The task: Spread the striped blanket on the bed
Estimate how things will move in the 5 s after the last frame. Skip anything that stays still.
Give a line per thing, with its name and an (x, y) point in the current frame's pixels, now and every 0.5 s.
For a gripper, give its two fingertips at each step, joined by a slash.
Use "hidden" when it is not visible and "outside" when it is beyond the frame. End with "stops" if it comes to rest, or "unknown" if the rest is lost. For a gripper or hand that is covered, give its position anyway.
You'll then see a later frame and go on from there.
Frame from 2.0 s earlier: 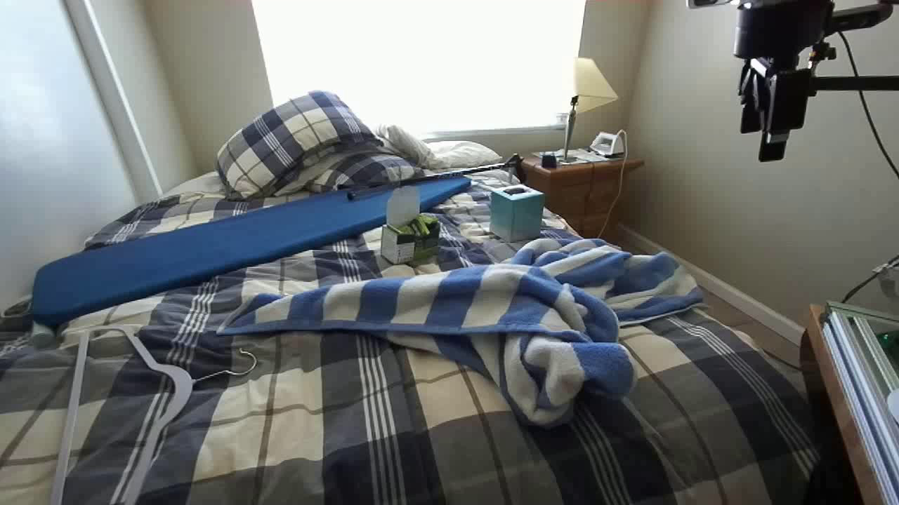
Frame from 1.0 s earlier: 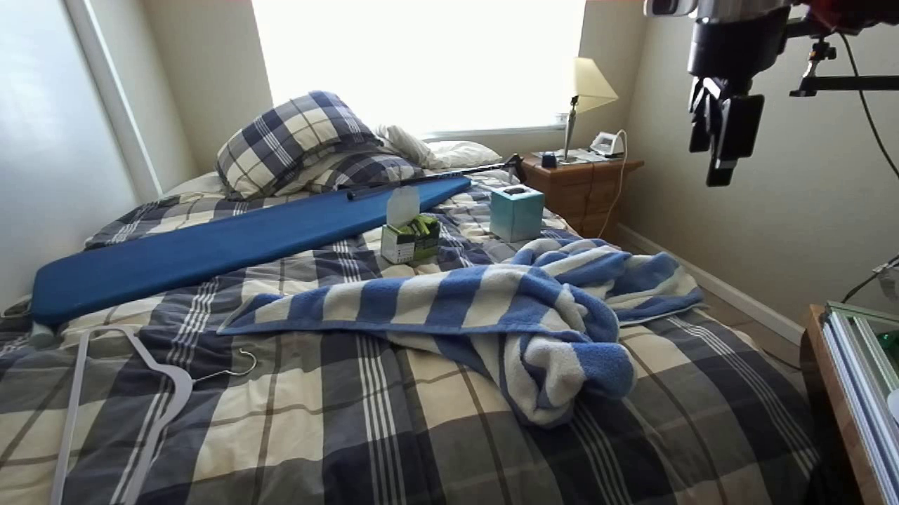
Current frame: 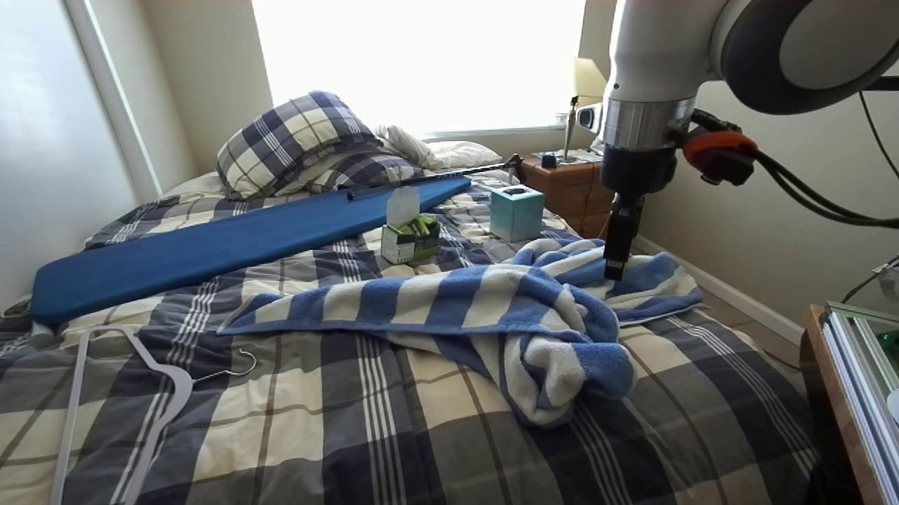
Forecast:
blue and white striped blanket: (514, 313) (514, 313) (514, 313) (514, 313) (514, 313) (514, 313) (514, 312) (513, 311) (512, 311) (506, 308) (496, 305)
gripper: (621, 245)/(612, 278) (621, 245)/(612, 278) (620, 262)/(612, 297) (607, 292)/(595, 326) (606, 314)/(592, 349) (596, 309)/(581, 343) (589, 328)/(577, 357) (587, 348)/(582, 358) (549, 346)/(548, 348) (443, 214)/(441, 214) (409, 179)/(408, 179)

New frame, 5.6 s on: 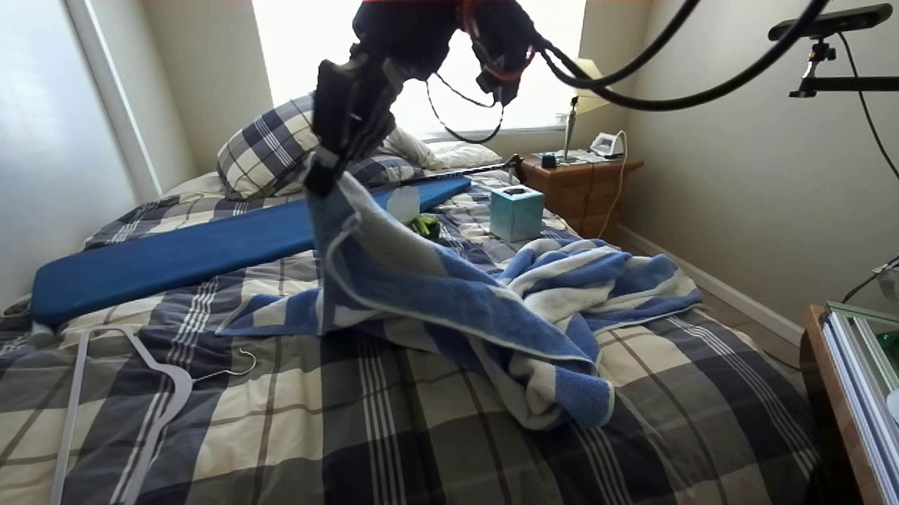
blue and white striped blanket: (483, 300) (414, 320) (379, 330) (363, 340) (364, 383) (366, 393) (377, 398) (397, 398) (408, 394) (413, 391) (414, 390)
gripper: (320, 192)/(318, 192) (118, 235)/(114, 234) (48, 243)/(44, 242) (32, 265)/(27, 265) outside outside outside outside outside (136, 491)/outside (296, 302)/(189, 325)

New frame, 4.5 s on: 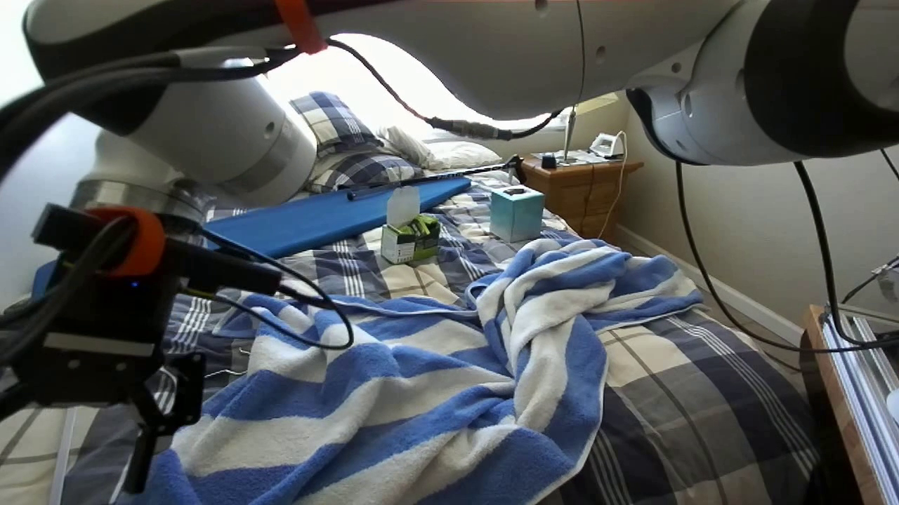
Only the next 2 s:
gripper: (127, 499)/outside (288, 314)/(178, 338) (346, 186)/(264, 215) (342, 183)/(266, 250) (344, 180)/(270, 247)

